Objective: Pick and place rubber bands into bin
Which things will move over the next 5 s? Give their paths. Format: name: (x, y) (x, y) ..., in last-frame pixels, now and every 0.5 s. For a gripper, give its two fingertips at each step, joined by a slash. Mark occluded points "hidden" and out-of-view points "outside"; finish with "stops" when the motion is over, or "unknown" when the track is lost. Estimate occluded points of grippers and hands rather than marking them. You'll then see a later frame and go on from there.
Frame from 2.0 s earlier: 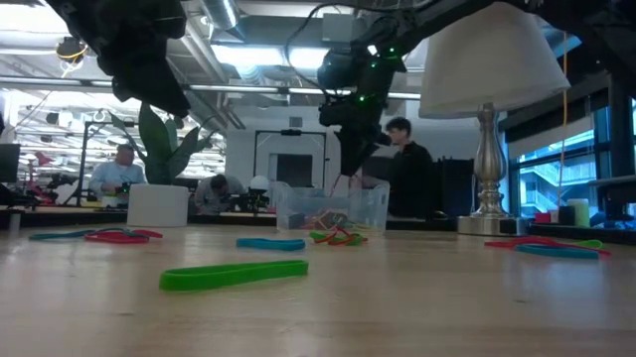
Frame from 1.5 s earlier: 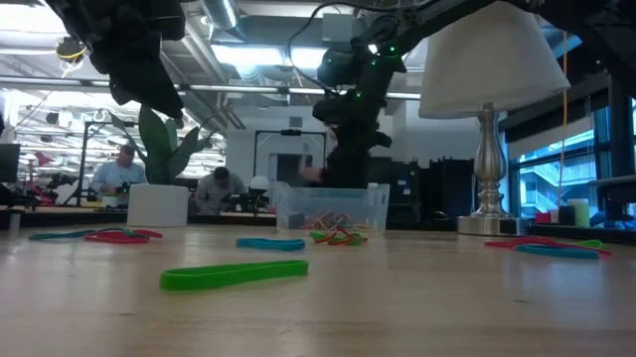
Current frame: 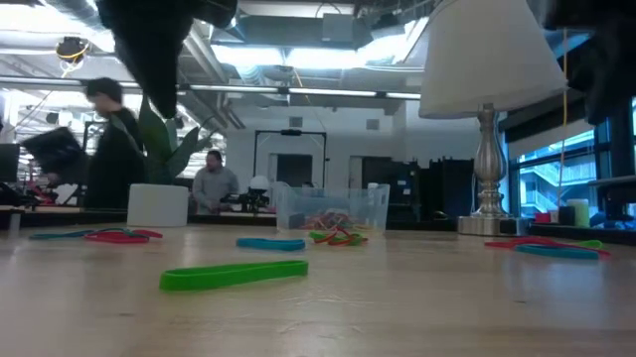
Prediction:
thin dark green rubber band: hidden hidden hidden hidden (32, 79) (161, 101) (283, 118) (318, 136) (318, 177) (318, 209) (318, 218)
robot's left gripper: (167, 119)/(169, 116) (29, 167)/(27, 169) outside outside outside (181, 58)/(181, 58) (303, 79)/(304, 78) (322, 141)/(322, 141) (316, 189)/(316, 189) (321, 169)/(324, 169) (339, 143)/(339, 143)
robot's right gripper: (600, 125)/(600, 125) outside outside outside outside outside outside (580, 153)/(580, 154) (541, 152)/(542, 153) stops

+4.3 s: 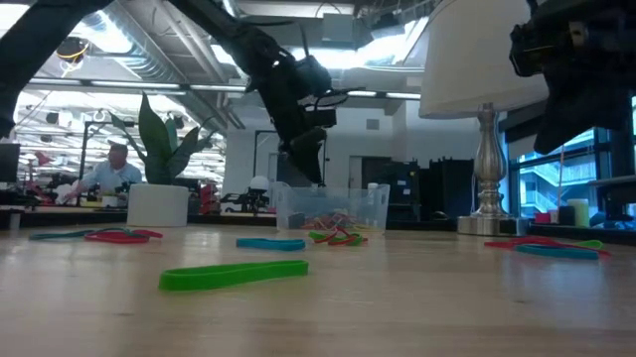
thin dark green rubber band: (318, 202) (318, 218) stops
lime green rubber band: (582, 244) (582, 244) (582, 244) (582, 244) (580, 241) (575, 237) (528, 172) (441, 142) (340, 163) (354, 205) (353, 219)
robot's left gripper: (317, 183)/(320, 183) (328, 154)/(331, 153) (339, 135)/(339, 134) (320, 147)/(320, 147) (275, 106)/(275, 106) (181, 120)/(181, 120) (159, 114)/(159, 113) (158, 129)/(158, 129) (160, 104)/(160, 104) (162, 95)/(162, 95) (161, 97)/(161, 97)
robot's right gripper: (538, 152)/(539, 153) (538, 152)/(538, 153) (537, 159)/(537, 159) (566, 206)/(569, 206) (594, 254)/(604, 254) (544, 241)/(550, 244) (515, 189)/(515, 189) (396, 97)/(396, 97) (337, 158)/(337, 158) (355, 197)/(358, 197) (362, 198)/(369, 197)

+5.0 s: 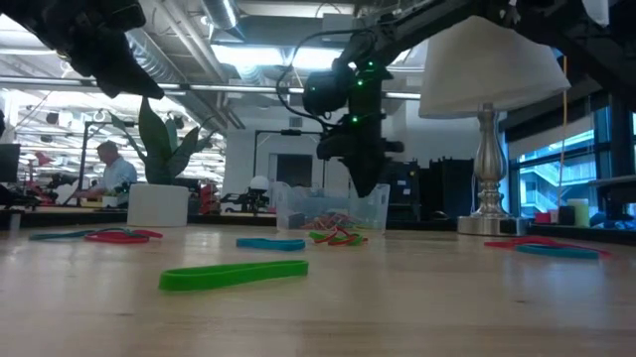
green rubber band: hidden hidden hidden hidden hidden hidden hidden hidden hidden (62, 63) (261, 104)
robot's left gripper: (162, 97)/(162, 97) (150, 91)/(150, 90) (140, 105)/(139, 105) (163, 86)/(163, 85) (141, 87)/(141, 87) (28, 110)/(28, 110) outside outside outside outside (274, 105)/(274, 104)
robot's right gripper: (361, 198)/(368, 197) (353, 149)/(354, 149) (359, 124)/(359, 124) (390, 119)/(391, 119) (522, 128)/(522, 129) (568, 166)/(567, 167) (567, 166)/(566, 167) (563, 163)/(561, 164) (560, 162)/(559, 163) (553, 156)/(551, 157) (531, 144)/(531, 146)

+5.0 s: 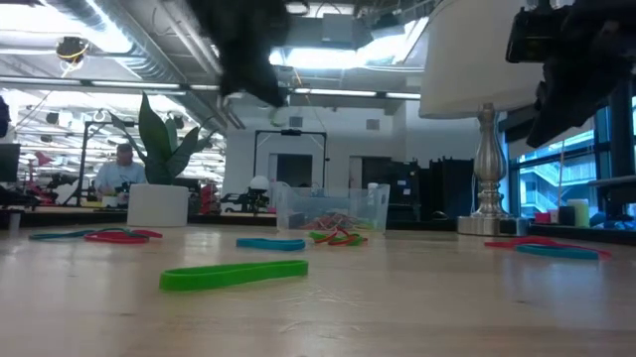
green rubber band: (279, 107) (311, 172) (303, 201) (303, 216) (303, 220) (303, 220) (303, 220) (303, 220) (303, 220) (303, 220) hidden
blue rubber band: (270, 244) (270, 244) (270, 244) (270, 244) (270, 244) (270, 244) (270, 244) (270, 244) (270, 244) (270, 244) (274, 207)
robot's left gripper: (281, 106)/(281, 106) (317, 162)/(317, 162) (307, 193)/(307, 193) (300, 169)/(303, 168) (279, 131)/(280, 130) (217, 160)/(217, 160) (157, 176)/(157, 176) (171, 150)/(171, 150) (176, 152)/(176, 152) (174, 154)/(174, 154) (173, 156)/(172, 156)
robot's right gripper: (531, 144)/(531, 146) (510, 150)/(511, 151) (495, 154)/(496, 155) (488, 156)/(490, 158) (485, 153)/(486, 154) (436, 130)/(436, 133) (345, 153)/(346, 155) (336, 198)/(336, 197) (304, 185)/(307, 188) (274, 234)/(280, 233) (285, 247)/(286, 247)

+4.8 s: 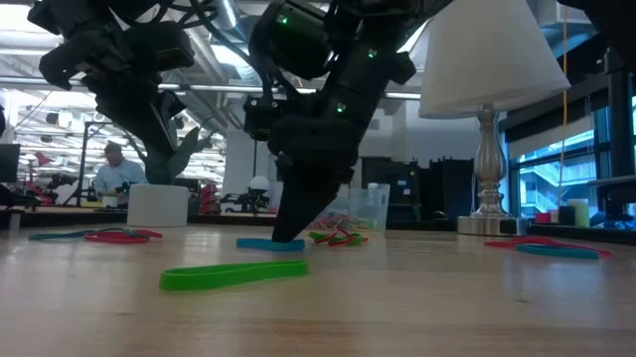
blue rubber band: (270, 244) (279, 151) (321, 170) (348, 186) (351, 197) (352, 202) (353, 205) (358, 212) (365, 217) stops
robot's left gripper: (172, 156)/(172, 156) (176, 156)/(175, 156) (178, 160)/(177, 160) (193, 161)/(193, 161) (194, 160)/(194, 160) (190, 160)/(190, 160) (191, 154)/(191, 154) (216, 130)/(216, 130) (209, 124)/(209, 124) (204, 118)/(204, 117) (199, 130)/(199, 130)
robot's right gripper: (282, 254)/(285, 252) (290, 151)/(290, 151) (332, 123)/(332, 123) (357, 197)/(358, 197) (352, 195)/(357, 195) (350, 196)/(360, 197) (349, 195)/(360, 197) (365, 198)/(372, 199) (348, 180)/(352, 182) (342, 109)/(342, 110) (453, 95)/(453, 95)

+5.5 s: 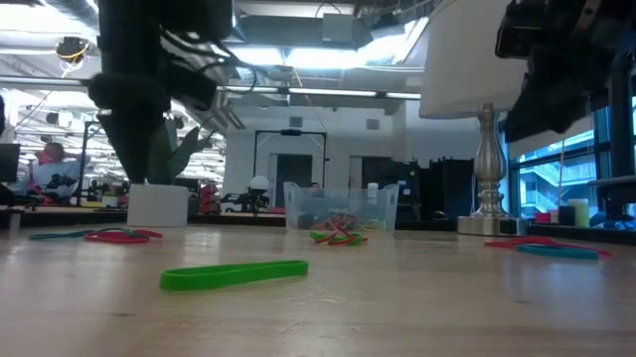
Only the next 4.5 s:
long teal rubber band: (81, 235) (84, 230) (86, 225) (123, 173) (155, 113) (190, 110) (278, 115) (328, 171) (335, 200) (335, 212)
long red rubber band: (122, 236) (125, 236) (127, 237) (136, 234) (186, 233) (199, 235) (208, 239) stops
robot's left gripper: (139, 184)/(138, 186) (112, 226)/(107, 230) (94, 242)/(93, 242) (133, 154)/(133, 154) (166, 105)/(166, 105) (196, 97)/(196, 97) (287, 98)/(287, 98) (347, 147)/(347, 147) (344, 183)/(345, 183) (337, 150)/(340, 148)
robot's right gripper: (507, 128)/(507, 128) (507, 123)/(507, 124) (506, 122)/(506, 122) (506, 121)/(506, 122) (506, 120)/(505, 121) (505, 120)/(505, 120) (489, 123)/(489, 124) (467, 131)/(467, 131) (462, 137)/(462, 137) (465, 141)/(465, 141)

